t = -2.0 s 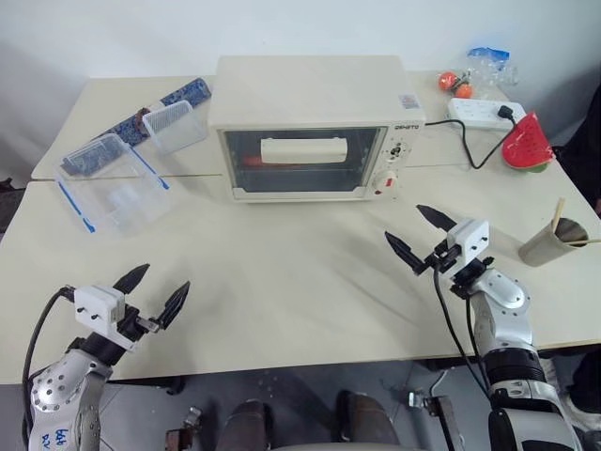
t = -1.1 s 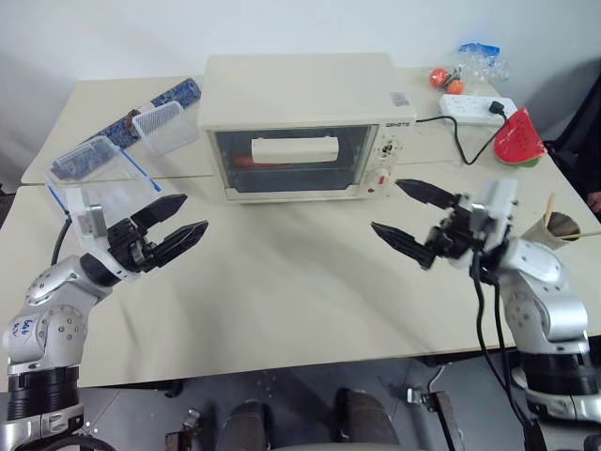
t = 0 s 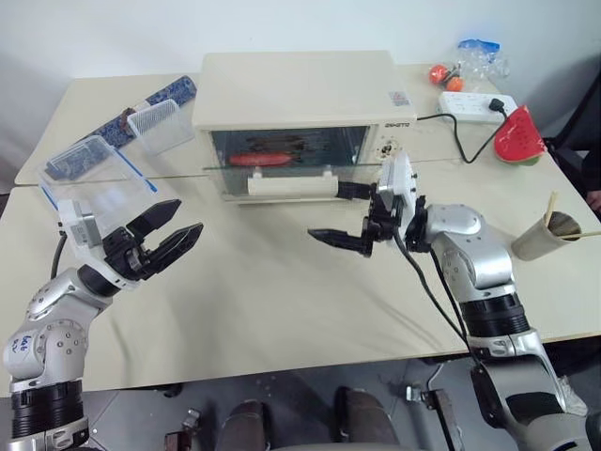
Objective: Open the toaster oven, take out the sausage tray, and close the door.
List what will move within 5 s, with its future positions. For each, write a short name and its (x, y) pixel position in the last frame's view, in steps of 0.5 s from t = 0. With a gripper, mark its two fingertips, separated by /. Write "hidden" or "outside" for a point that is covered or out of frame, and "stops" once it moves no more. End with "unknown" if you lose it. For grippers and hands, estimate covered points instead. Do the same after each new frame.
glass toaster oven door: (292, 180) (301, 197) (301, 210) (302, 225) (298, 231) (289, 234) (288, 234) (287, 234) (288, 234) (292, 234) (298, 232)
metal baking tray: (287, 150) (295, 150) (294, 151) (296, 151) (293, 150) (284, 150) (283, 150) (281, 150) (281, 161) (286, 178) (300, 203)
red sausage: (260, 159) (267, 160) (266, 159) (269, 160) (265, 159) (254, 160) (254, 159) (252, 157) (253, 174) (260, 197) (273, 225)
left gripper: (181, 200)/(203, 224) (193, 169)/(202, 177) (248, 179)/(250, 183) (248, 221)/(250, 224) (232, 239)/(233, 242) (182, 230)/(187, 234) (155, 221)/(190, 240) (158, 213)/(192, 233) (165, 205)/(198, 225) (171, 199)/(203, 219) (173, 219)/(198, 233)
right gripper: (321, 188)/(307, 231) (331, 210)/(320, 261) (353, 227)/(340, 275) (415, 247)/(396, 289) (342, 181)/(325, 225) (314, 136)/(308, 178) (293, 143)/(292, 172) (289, 160)/(289, 165) (291, 176)/(291, 181) (299, 198)/(299, 203) (314, 225)/(315, 230)

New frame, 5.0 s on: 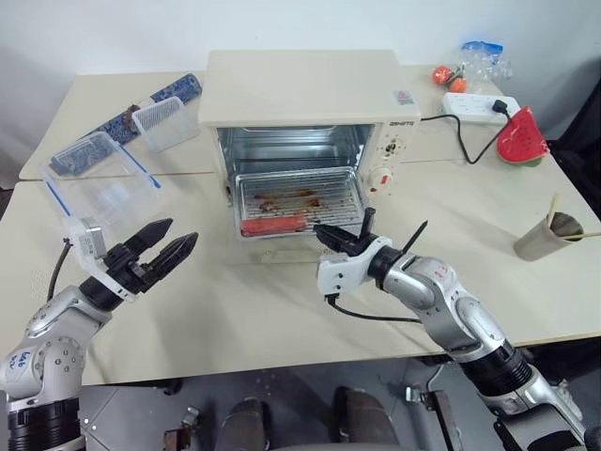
glass toaster oven door: (298, 232) (296, 233) (297, 232) (298, 232) (297, 232) (294, 233) (302, 231) (299, 222) (299, 170) (308, 161) (313, 162)
metal baking tray: (300, 203) (296, 220) (290, 234) (284, 235) (271, 242) (197, 254) (110, 263) (93, 257) (108, 256) (217, 276) (308, 272)
red sausage: (273, 225) (274, 247) (271, 264) (267, 269) (254, 278) (189, 295) (125, 302) (113, 291) (121, 292) (202, 312) (279, 299)
left gripper: (173, 219)/(198, 233) (214, 224)/(223, 233) (244, 229)/(240, 234) (246, 243)/(245, 247) (233, 253)/(231, 257) (161, 275)/(163, 280) (89, 298)/(93, 302) (77, 292)/(82, 295) (86, 288)/(90, 291) (180, 289)/(181, 293) (266, 271)/(265, 274)
right gripper: (314, 225)/(315, 230) (315, 241)/(316, 245) (313, 252)/(315, 256) (309, 252)/(311, 259) (319, 251)/(321, 278) (362, 252)/(358, 299) (388, 258)/(387, 264) (374, 239)/(373, 243) (384, 184)/(383, 188) (395, 230)/(391, 245) (412, 272)/(402, 321)

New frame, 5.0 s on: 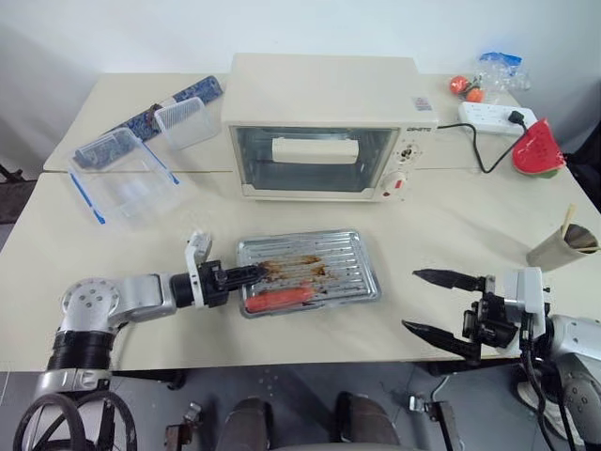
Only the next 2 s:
glass toaster oven door: (313, 162) (327, 165) (317, 165) (303, 165) (301, 164)
metal baking tray: (308, 272) (332, 271) (328, 277) (320, 275) (319, 274)
red sausage: (279, 299) (304, 295) (300, 300) (291, 298) (289, 297)
left gripper: (266, 271)/(265, 274) (292, 264)/(291, 268) (300, 268)/(292, 272) (186, 266)/(199, 289) (122, 260)/(149, 289)
right gripper: (412, 272)/(402, 321) (422, 280)/(408, 330) (419, 274)/(405, 325) (419, 263)/(409, 312) (419, 254)/(411, 303)

